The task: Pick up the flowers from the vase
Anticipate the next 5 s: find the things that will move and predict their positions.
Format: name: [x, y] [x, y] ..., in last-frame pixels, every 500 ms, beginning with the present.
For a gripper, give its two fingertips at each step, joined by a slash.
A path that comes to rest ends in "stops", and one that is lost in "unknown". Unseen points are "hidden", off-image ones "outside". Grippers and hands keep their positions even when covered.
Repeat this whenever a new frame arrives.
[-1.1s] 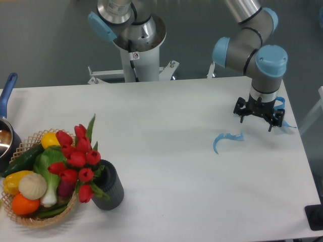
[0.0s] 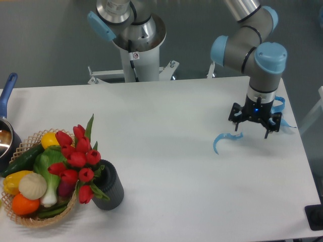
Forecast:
red tulip bouquet: [81, 164] [81, 164] [81, 164] [81, 164] [81, 164] [81, 164] [80, 164] [76, 167] [73, 167] [70, 157] [67, 143]
dark gray cylindrical vase: [106, 185] [106, 185] [106, 185] [106, 185] [106, 185] [106, 185] [106, 185] [104, 186] [101, 184] [101, 181] [101, 179]
gripper: [260, 134]/[234, 127] [236, 149]/[209, 139] [209, 156]/[182, 141] [167, 161]/[143, 141] [138, 163]/[117, 140] [118, 173]/[101, 148] [107, 177]/[91, 151] [93, 183]/[81, 159] [87, 172]/[86, 171] [81, 159]/[79, 157] [78, 149]/[76, 147]

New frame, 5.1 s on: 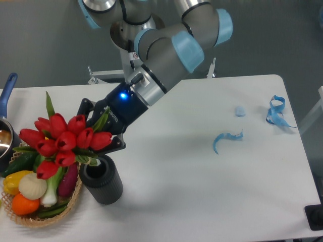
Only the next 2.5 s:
red tulip bouquet: [66, 142] [65, 129] [129, 126] [234, 140] [273, 149] [281, 155]
gripper: [77, 148]/[75, 146] [74, 138]/[72, 135] [124, 136]/[121, 134] [242, 148]/[239, 147] [271, 144]/[268, 144] [276, 150]/[274, 150]

